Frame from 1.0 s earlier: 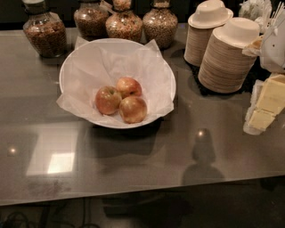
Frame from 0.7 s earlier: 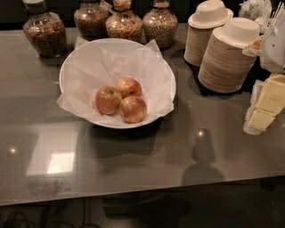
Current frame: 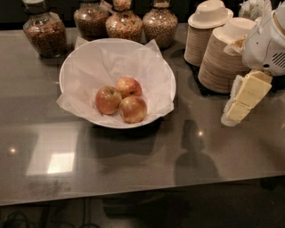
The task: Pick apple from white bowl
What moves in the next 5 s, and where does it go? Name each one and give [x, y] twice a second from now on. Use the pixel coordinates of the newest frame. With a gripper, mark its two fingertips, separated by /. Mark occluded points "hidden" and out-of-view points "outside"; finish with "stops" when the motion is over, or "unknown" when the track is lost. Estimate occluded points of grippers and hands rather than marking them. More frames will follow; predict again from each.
robot gripper with yellow fingers: [228, 122]/[226, 51] [210, 122]/[204, 50] [192, 121]/[183, 49] [184, 120]/[179, 50] [170, 118]/[169, 53] [161, 119]/[159, 57] [152, 121]/[149, 61] [144, 118]/[142, 68] [138, 116]/[138, 72] [136, 114]/[135, 78] [133, 113]/[133, 85]

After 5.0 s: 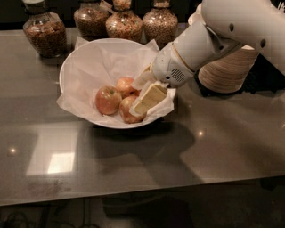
red-yellow apple: [133, 110] [133, 110] [133, 110] [133, 109] [133, 109] [133, 108] [134, 107] [134, 107] [134, 107] [136, 104] [139, 94]
robot gripper with yellow fingers: [133, 113]/[133, 85] [132, 115]/[133, 88] [133, 118]/[134, 92] [132, 120]/[134, 94] [130, 121]/[134, 95] [129, 121]/[133, 96] [128, 121]/[133, 97] [128, 121]/[133, 96] [129, 121]/[134, 96] [131, 118]/[137, 92] [135, 108]/[140, 82]

